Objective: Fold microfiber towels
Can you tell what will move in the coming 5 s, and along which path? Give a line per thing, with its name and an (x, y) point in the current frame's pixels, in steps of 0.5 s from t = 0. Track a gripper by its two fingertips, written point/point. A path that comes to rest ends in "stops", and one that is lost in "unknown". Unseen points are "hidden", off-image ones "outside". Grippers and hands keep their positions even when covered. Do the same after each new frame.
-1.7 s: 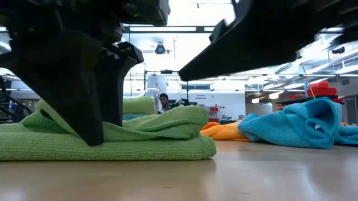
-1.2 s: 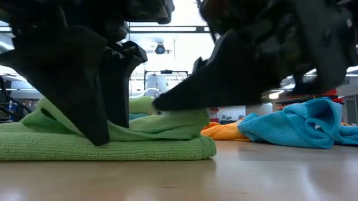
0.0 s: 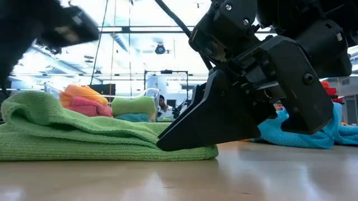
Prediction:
robot's left gripper: outside (66, 106)/(48, 108) outside outside outside (1, 109)/outside (57, 110)/(51, 111) outside (58, 100)/(54, 101) (92, 122)/(88, 124) outside

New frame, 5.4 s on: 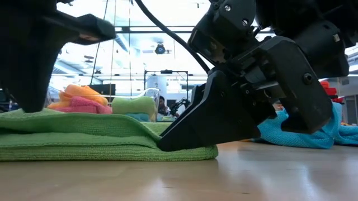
green microfiber towel: (94, 138) (123, 138) (124, 137) (124, 136) (124, 136) (124, 136) (116, 130) (113, 129) (115, 134) (130, 132) (145, 129)
robot's left gripper: (29, 112)/(26, 112) (39, 105)/outside (62, 130)/(12, 154) (72, 126)/(28, 150) (78, 129)/(35, 158) (65, 146)/(55, 153) (21, 139)/(17, 141) (30, 124)/(21, 127) (50, 104)/(41, 108) (132, 84)/(126, 87) (114, 86)/(107, 90)
robot's right gripper: (162, 155)/(161, 149) (202, 150)/(191, 142) (204, 147)/(192, 139) (201, 143)/(190, 137) (199, 140)/(188, 135) (199, 139)/(189, 134) (197, 51)/(186, 63) (140, 71)/(141, 78) (106, 165)/(112, 157) (104, 166)/(109, 158) (117, 154)/(120, 148)

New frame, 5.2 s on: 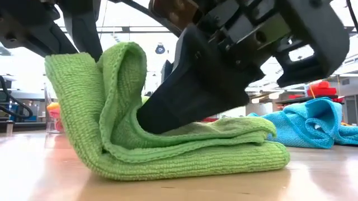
green microfiber towel: (151, 128) (151, 129) (150, 129) (152, 130) (154, 132) (151, 132) (148, 131) (142, 130) (135, 130) (151, 132) (152, 131)
robot's left gripper: (109, 90)/(105, 92) (106, 92)/(101, 94) (102, 95)/(97, 98) (100, 96)/(94, 99) (102, 101)/(96, 104) (100, 101)/(94, 104) (108, 102)/(103, 104) (92, 105)/(86, 108) (62, 108)/(56, 110) (74, 104)/(68, 107) (87, 105)/(82, 107)
robot's right gripper: (124, 133)/(125, 131) (152, 108)/(149, 109) (218, 113)/(207, 111) (268, 113)/(253, 110) (188, 60)/(184, 65) (165, 73)/(167, 77) (144, 88)/(147, 91) (166, 87)/(168, 87) (251, 104)/(239, 101) (250, 66)/(245, 69) (275, 38)/(260, 49)

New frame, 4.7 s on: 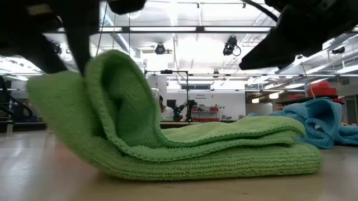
green microfiber towel: (160, 133) (147, 130) (144, 130) (143, 129) (147, 126) (173, 116) (173, 117) (182, 123) (158, 122) stops
robot's left gripper: (96, 103)/(90, 106) (76, 104)/(68, 107) (75, 104)/(69, 106) (77, 104)/(72, 106) (84, 90)/(77, 92) (107, 77)/(97, 78) (107, 78)/(97, 79) (94, 83)/(82, 83) (72, 83)/(61, 83) stops
robot's right gripper: (243, 63)/(240, 67) (301, 71)/(279, 78) outside (299, 119)/(285, 120) (271, 151)/(261, 148) (266, 149)/(247, 145) (264, 142)/(236, 139) (293, 68)/(243, 90) outside (317, 80)/(262, 96) (307, 151)/(251, 136)

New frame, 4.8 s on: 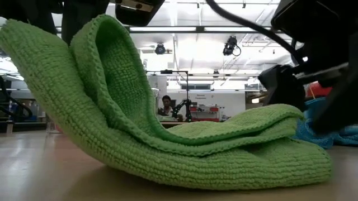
green microfiber towel: (157, 123) (157, 123) (162, 127) (170, 130) (184, 120) (197, 124) (199, 127) (202, 126) (204, 129) (204, 131) (201, 131)
robot's left gripper: (72, 83)/(67, 84) (72, 84)/(66, 84) (80, 85)/(74, 85) (132, 75)/(124, 77) (172, 55)/(166, 57) (184, 43)/(181, 44) (204, 82)/(203, 84) (215, 99)/(213, 104) (220, 96)/(213, 108) (219, 71)/(198, 108) (214, 87)/(201, 108)
robot's right gripper: (311, 131)/(256, 130) (286, 95)/(237, 98) (231, 141)/(204, 123) (212, 170)/(193, 144) (202, 165)/(189, 143) (195, 159)/(186, 140) (189, 152)/(183, 135) (185, 145)/(180, 131) (194, 143)/(184, 130) (198, 147)/(186, 132) (200, 150)/(188, 134)

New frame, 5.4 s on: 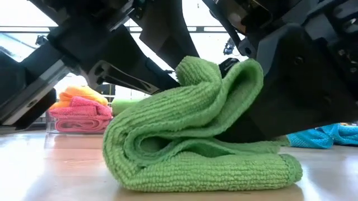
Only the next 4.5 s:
green microfiber towel: (197, 132) (199, 132) (201, 133) (229, 127) (252, 123) (256, 125) (260, 127) (263, 128) stops
robot's left gripper: (210, 91)/(199, 106) (209, 91)/(199, 106) (211, 90)/(200, 106) (209, 32)/(198, 45) (220, 58)/(208, 70) (234, 68)/(217, 84) (268, 59)/(234, 89) (283, 51)/(262, 75) (274, 70)/(265, 85) (274, 82)/(268, 95)
robot's right gripper: (201, 147)/(186, 130) (233, 126)/(205, 111) (306, 108)/(258, 98) (314, 120)/(268, 106) (309, 112)/(264, 101) (350, 147)/(287, 130) (347, 144)/(285, 129) outside/(292, 111) outside/(282, 82) outside/(307, 59)

